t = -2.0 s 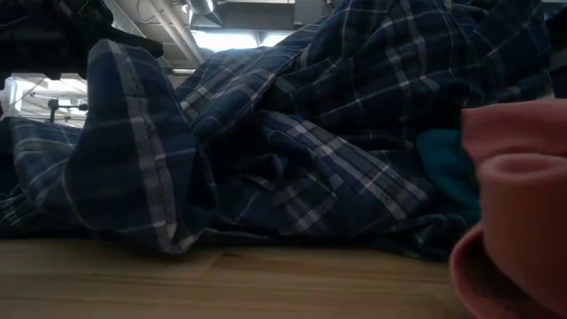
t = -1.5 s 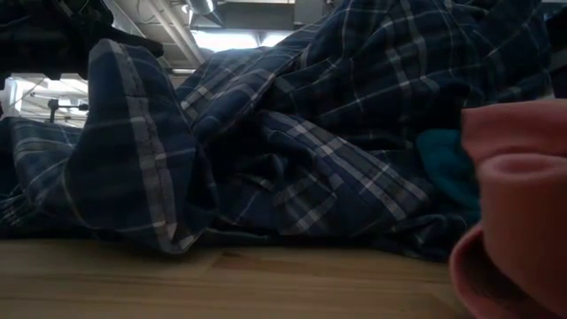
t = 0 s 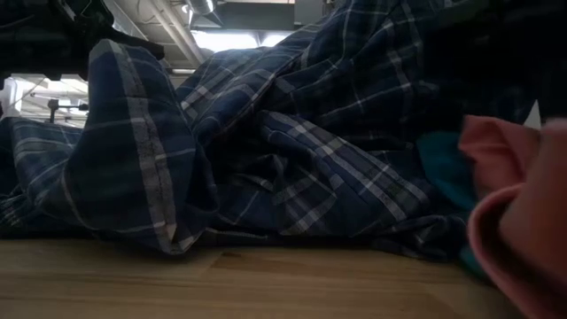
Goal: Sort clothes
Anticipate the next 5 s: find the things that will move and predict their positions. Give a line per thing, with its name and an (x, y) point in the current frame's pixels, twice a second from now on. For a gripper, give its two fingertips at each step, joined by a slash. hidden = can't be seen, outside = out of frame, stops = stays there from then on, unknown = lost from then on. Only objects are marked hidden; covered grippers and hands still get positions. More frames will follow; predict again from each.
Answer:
pink sock: (523, 215) (532, 199) (483, 111) (366, 45) (265, 16) (261, 37) hidden hidden hidden hidden hidden
robot's left gripper: (163, 51)/(163, 51) (163, 51)/(163, 51) (166, 55)/(166, 55) (166, 55)/(166, 55) (166, 54)/(166, 54) (166, 53)/(166, 53) (166, 54)/(166, 54) (165, 58)/(165, 58) (165, 60)/(165, 60) stops
robot's right gripper: outside/(527, 197) outside/(556, 245) (507, 34)/(503, 34) outside outside (268, 13)/(269, 11) outside outside outside (539, 94)/(454, 51) (453, 172)/(400, 140)

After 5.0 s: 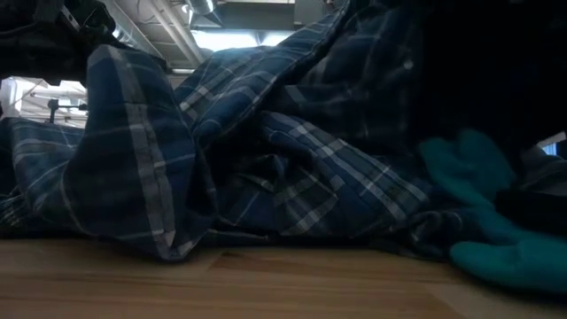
teal sock: (492, 216) (501, 197) hidden hidden hidden hidden (399, 214) (399, 225) (399, 239) (409, 231) hidden
blue plaid shirt: (283, 144) (282, 137) (261, 113) (247, 111) (233, 111) (247, 113) (288, 135) (297, 140) stops
robot's right gripper: (453, 172)/(400, 140) (413, 111)/(407, 107) outside outside (285, 66)/(280, 65) outside outside outside outside/(478, 164) (541, 229)/(531, 227) outside

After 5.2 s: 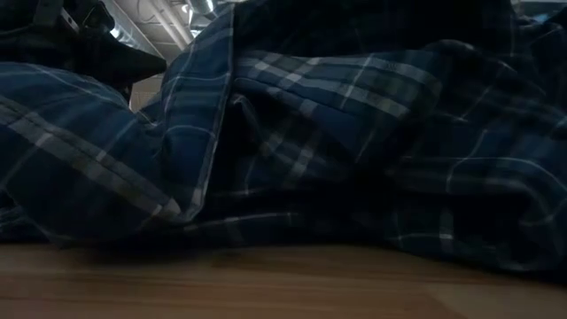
robot's right gripper: outside outside (286, 22)/(285, 21) (279, 28)/(279, 27) (293, 4)/(290, 0) outside outside outside outside outside outside

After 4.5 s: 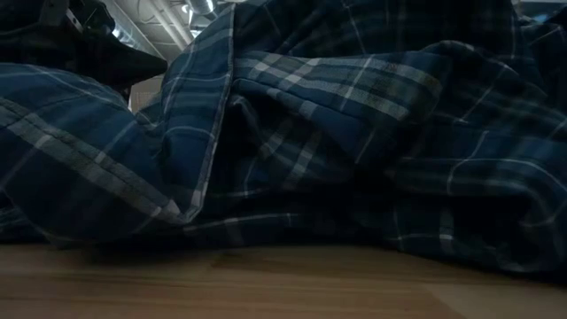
robot's right gripper: outside outside outside outside (338, 13)/(337, 12) (297, 2)/(298, 1) (283, 26)/(284, 25) (285, 20)/(289, 15) outside outside outside

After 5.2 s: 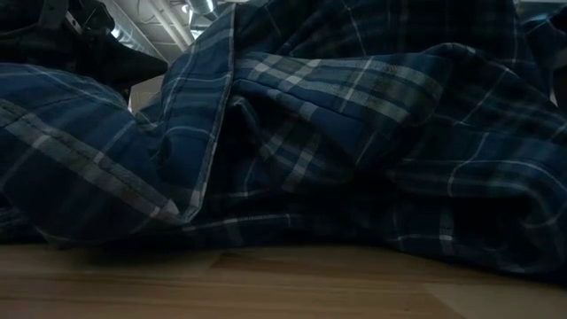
robot's right gripper: outside outside outside outside outside outside outside outside outside outside (275, 8)/(275, 7)

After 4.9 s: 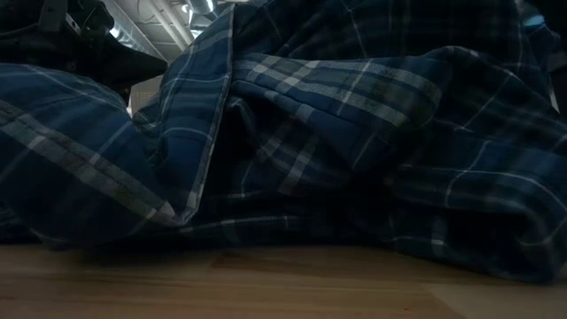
robot's right gripper: outside (273, 31)/(275, 24) outside outside outside outside outside outside outside (452, 14)/(417, 15) (419, 13)/(388, 12)

